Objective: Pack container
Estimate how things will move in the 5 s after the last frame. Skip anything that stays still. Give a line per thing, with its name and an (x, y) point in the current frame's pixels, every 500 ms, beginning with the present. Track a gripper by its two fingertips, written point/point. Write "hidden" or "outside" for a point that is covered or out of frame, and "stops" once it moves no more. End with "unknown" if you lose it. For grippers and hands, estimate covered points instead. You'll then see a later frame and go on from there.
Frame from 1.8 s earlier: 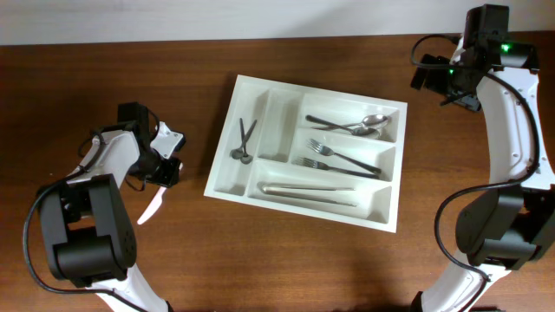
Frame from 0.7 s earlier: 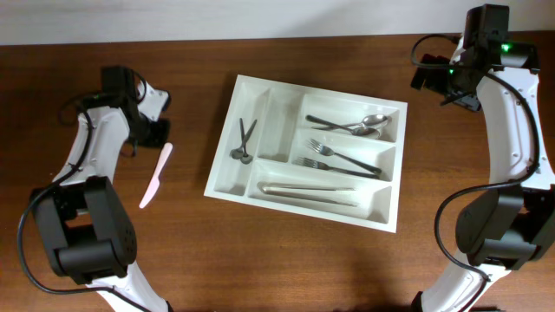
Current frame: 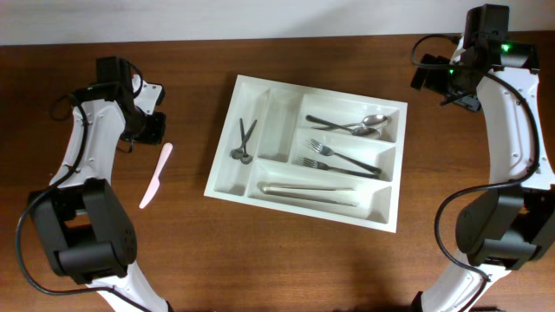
white plastic knife: (156, 176) (156, 176) (156, 176) (157, 176) (157, 175) (157, 170) (158, 168) (159, 166) (160, 166) (160, 163) (196, 128)
robot's left gripper: (151, 134)/(160, 135) (157, 155)/(166, 156) (154, 156)/(169, 157) (156, 158)/(171, 159) (163, 156)/(164, 156) (161, 150)/(163, 150) (163, 150)/(165, 150) (165, 150)/(167, 150) (166, 149)/(168, 149) (166, 148)/(168, 148) (166, 117)/(168, 117)

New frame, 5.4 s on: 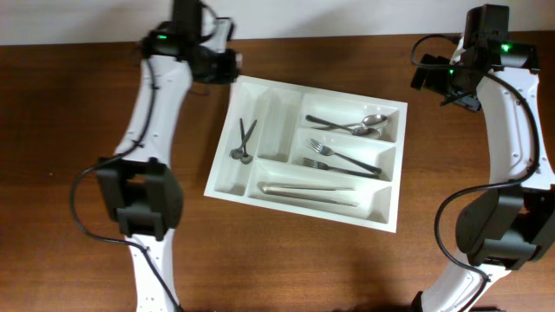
white plastic knife: (233, 94) (276, 104) (284, 123) (280, 131) stops
robot's left gripper: (237, 71)/(239, 71) (277, 83)/(279, 83) (281, 105)/(292, 103) (271, 106)/(299, 103) (230, 80)/(270, 73) (174, 74)/(220, 66) (168, 72)/(214, 66) (99, 34)/(161, 17) (98, 132)/(153, 112) (124, 193)/(168, 175) (130, 201)/(180, 198)

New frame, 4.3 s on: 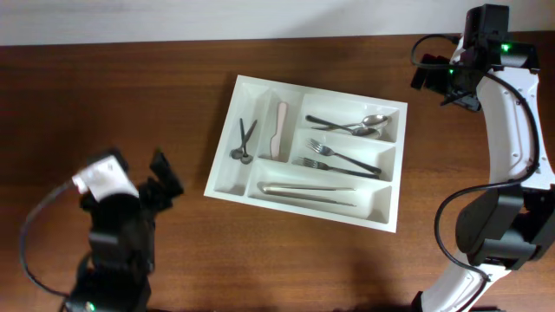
robot's left gripper: (110, 176)/(157, 155) (133, 193)/(183, 190) (143, 203)/(191, 204) (151, 206)/(197, 209) stops
robot's right gripper: (416, 82)/(456, 98) (416, 82)/(456, 98) (416, 82)/(456, 98) (416, 82)/(456, 98) (416, 82)/(456, 98) (417, 81)/(457, 97) (415, 86)/(467, 98) (403, 168)/(451, 175) (391, 197)/(435, 200) (385, 208)/(427, 210) (379, 227)/(420, 226)

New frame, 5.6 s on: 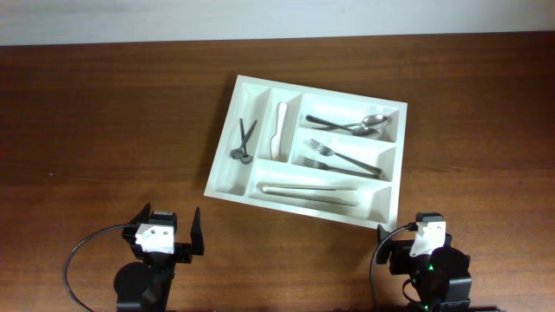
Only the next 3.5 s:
robot's right gripper: (380, 226)/(422, 225) (392, 189)/(437, 189) stops

